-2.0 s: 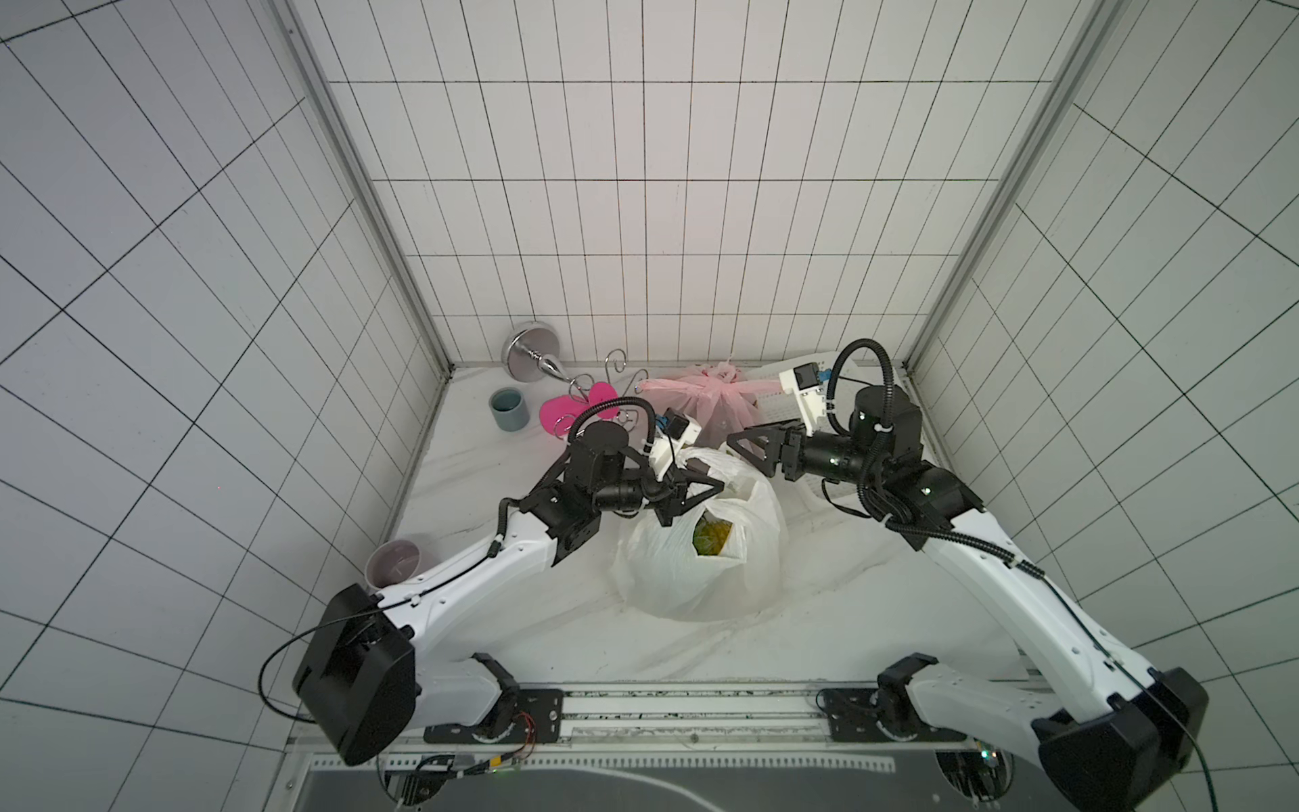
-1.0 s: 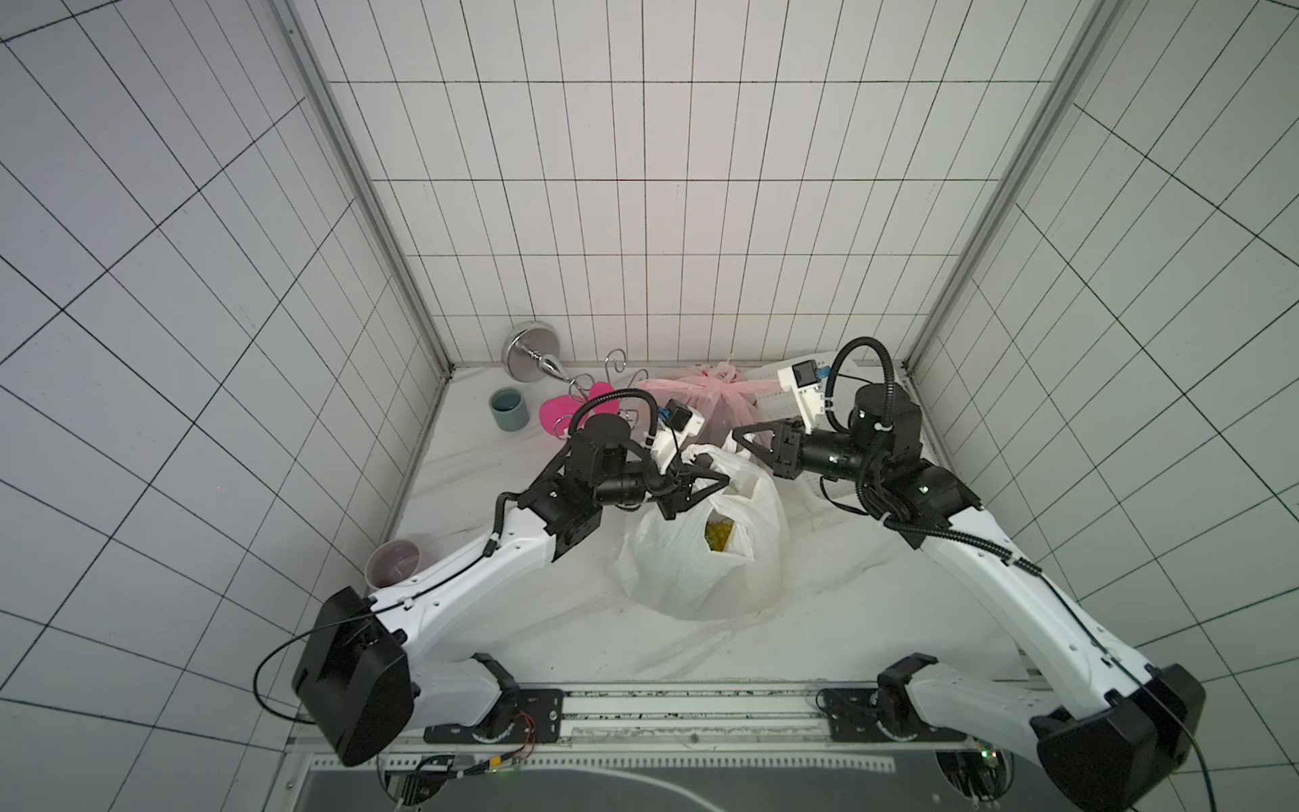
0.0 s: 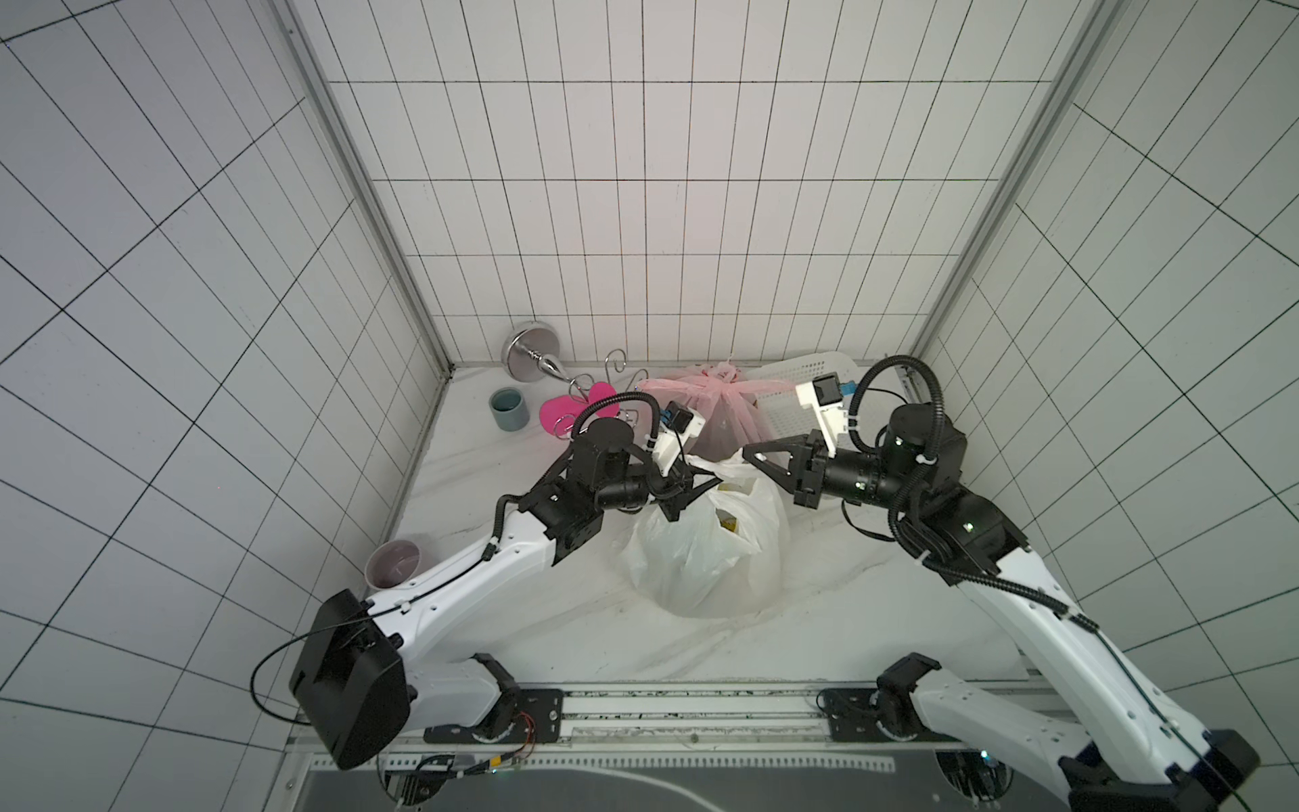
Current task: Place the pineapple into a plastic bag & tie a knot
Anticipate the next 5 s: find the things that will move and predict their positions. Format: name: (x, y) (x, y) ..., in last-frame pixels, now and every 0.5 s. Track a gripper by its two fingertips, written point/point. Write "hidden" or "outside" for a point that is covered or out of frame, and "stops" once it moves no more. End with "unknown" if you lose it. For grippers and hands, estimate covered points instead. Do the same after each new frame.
robot's left gripper: (722, 474)/(722, 475) (720, 485)/(721, 485) (705, 488)/(706, 489) (691, 493)/(697, 498) (689, 495)/(702, 505) (679, 500)/(704, 519) (697, 495)/(723, 516) (715, 496)/(725, 502) (719, 492)/(720, 492) stops
robot's right gripper: (743, 453)/(744, 452) (718, 531)/(718, 530) (705, 516)/(706, 516) (709, 512)/(710, 512) (708, 514)/(708, 514) (706, 517)/(707, 516) (705, 519)/(706, 518) (703, 523)/(704, 522) (724, 513)/(748, 486) (715, 485)/(737, 451) (697, 498)/(712, 466)

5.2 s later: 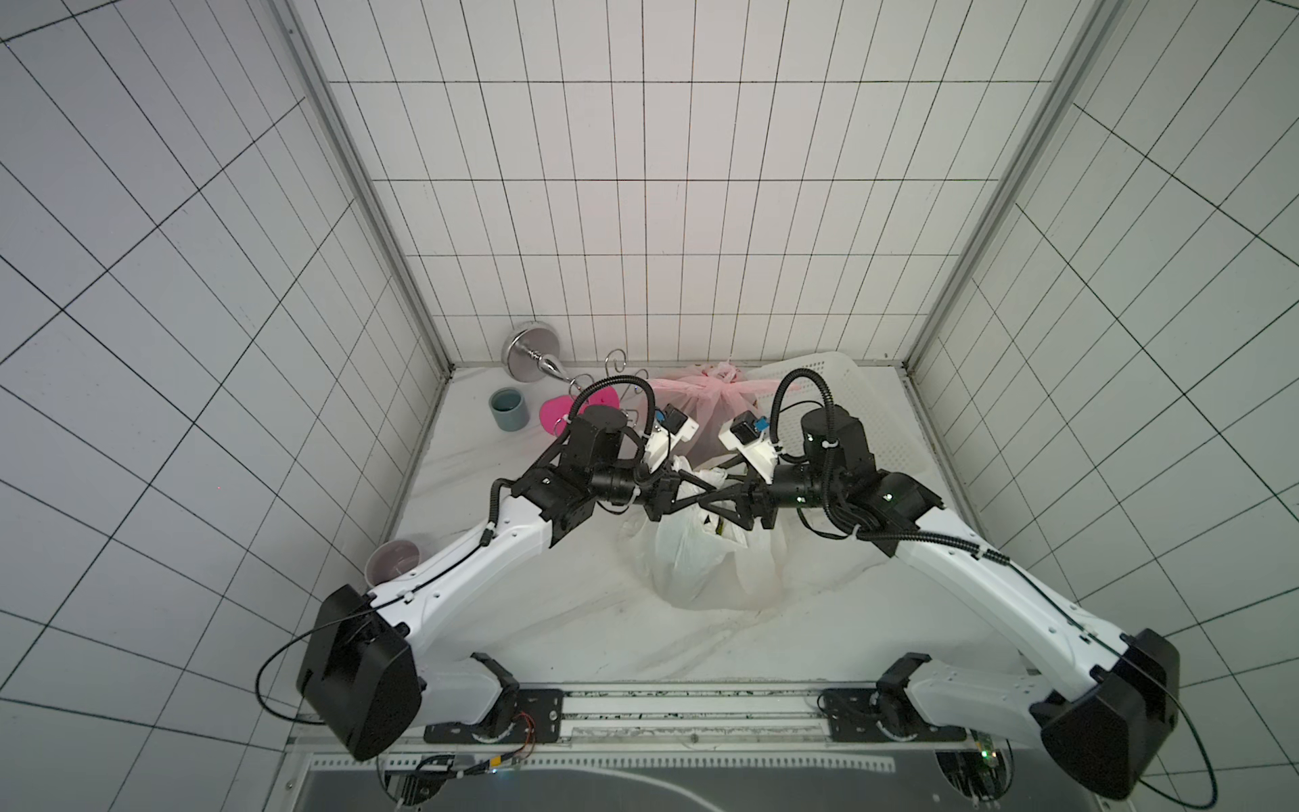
white plastic bag: (708, 534) (708, 534) (708, 534) (709, 534) (710, 534) (710, 534) (709, 534) (706, 534) (689, 532) (680, 530) (678, 532)
robot's left gripper: (714, 492)/(714, 492) (714, 492)/(714, 492) (708, 480)/(718, 490) (683, 498)/(698, 510) (697, 505)/(697, 505) (693, 508)/(693, 508) (710, 522)/(710, 522) (730, 518)/(730, 518) (728, 521)/(735, 527) (665, 528)/(684, 545) (615, 439)/(633, 440)
robot's right gripper: (698, 504)/(709, 477) (693, 516)/(703, 492) (706, 495)/(707, 494) (715, 486)/(716, 485) (720, 479)/(721, 478) (725, 478)/(726, 477) (722, 462)/(723, 462) (710, 450)/(711, 450) (694, 443)/(695, 442) (695, 441)/(695, 441) (688, 453)/(688, 453)

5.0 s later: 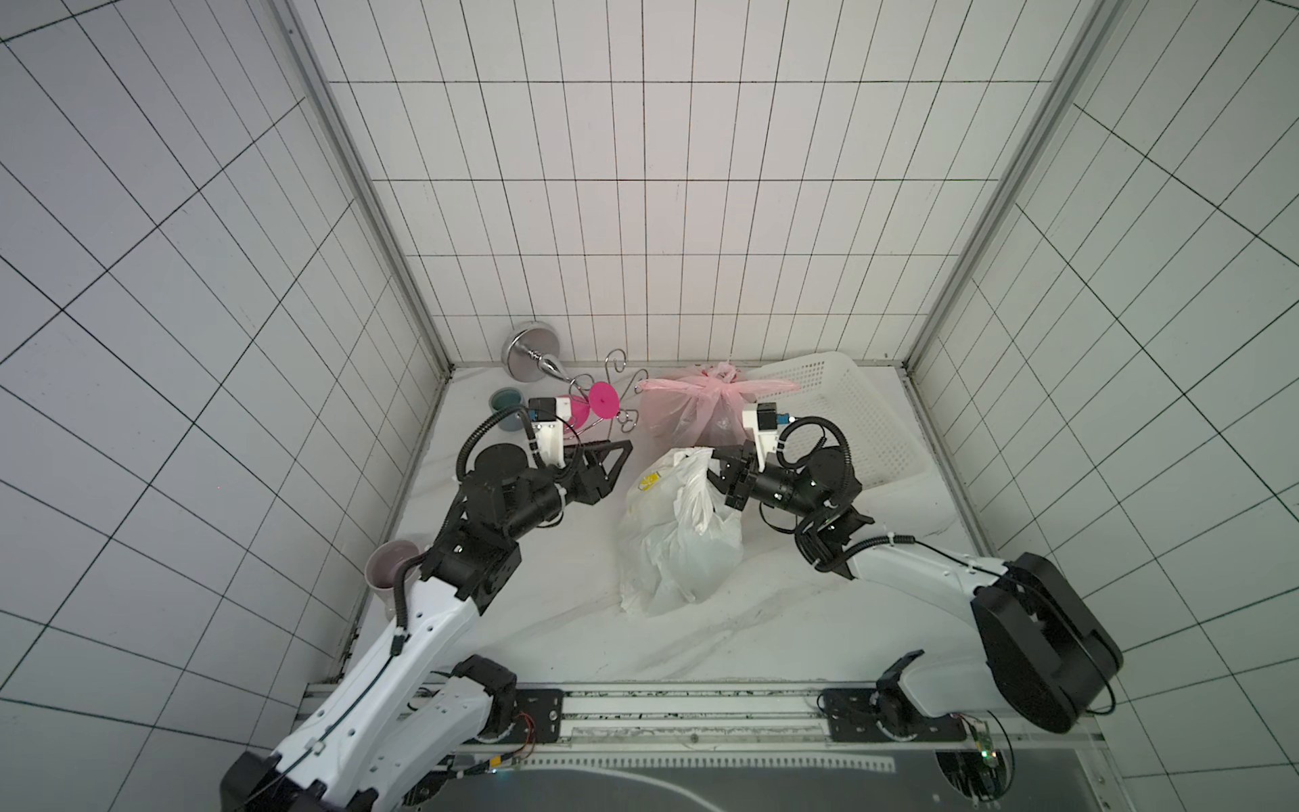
robot's left gripper: (613, 445)/(631, 446) (674, 448)/(684, 450) (660, 450)/(671, 452) (673, 458)/(682, 460) (677, 458)/(677, 458) (659, 451)/(659, 451) (659, 451)/(659, 451) (655, 448)/(655, 448) (653, 426)/(653, 426) (650, 435)/(655, 435) (564, 401)/(610, 397)
robot's right gripper: (688, 453)/(688, 452) (686, 448)/(686, 448) (684, 445)/(684, 444) (678, 448)/(678, 448) (677, 450)/(677, 449) (714, 444)/(732, 427) (671, 512)/(688, 496) (674, 512)/(675, 511) (706, 523)/(707, 523) (713, 539)/(718, 536) (779, 449)/(828, 446)

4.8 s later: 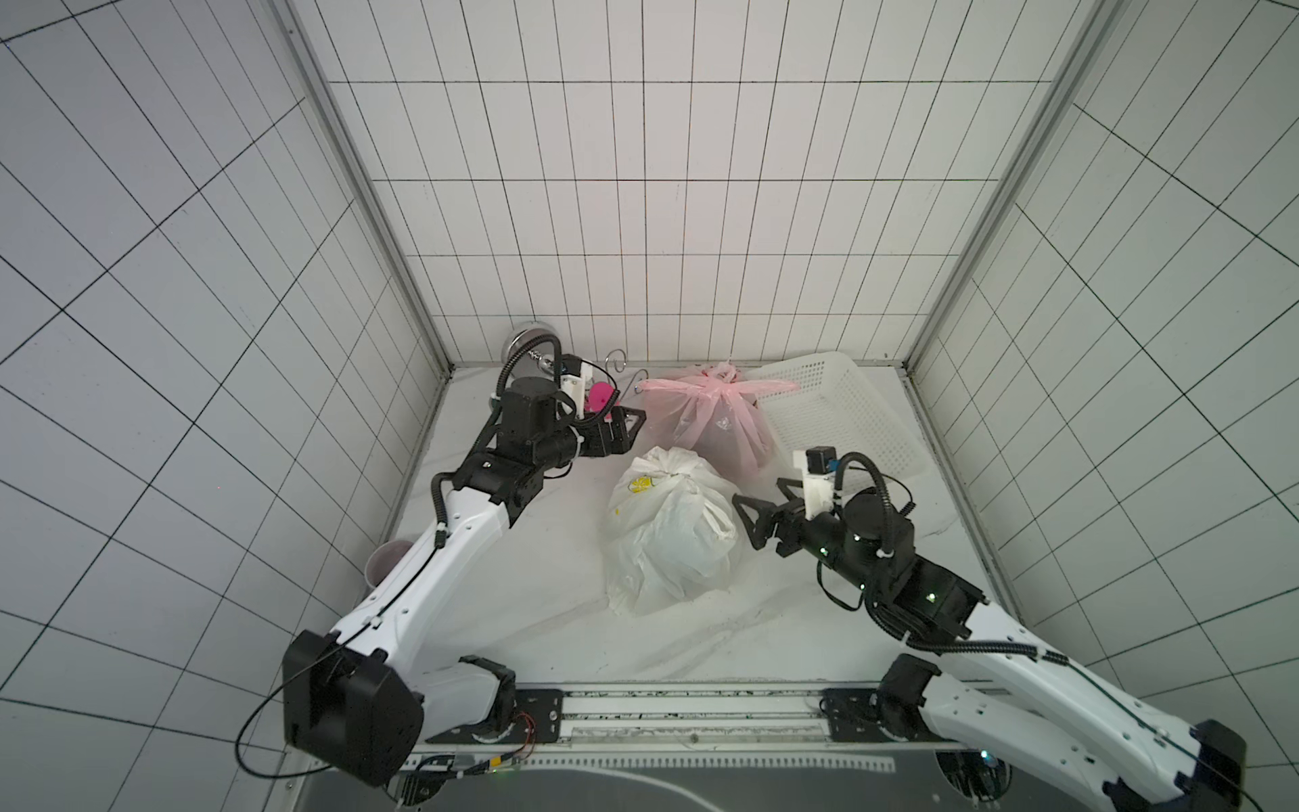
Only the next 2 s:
robot's left gripper: (601, 417)/(643, 416) (503, 396)/(560, 394) (490, 482)/(538, 473) (502, 460)/(550, 455) (500, 462)/(548, 457)
robot's right gripper: (734, 498)/(776, 483) (869, 402)/(919, 413) (866, 462)/(916, 478) (852, 458)/(904, 469) (849, 457)/(900, 465)

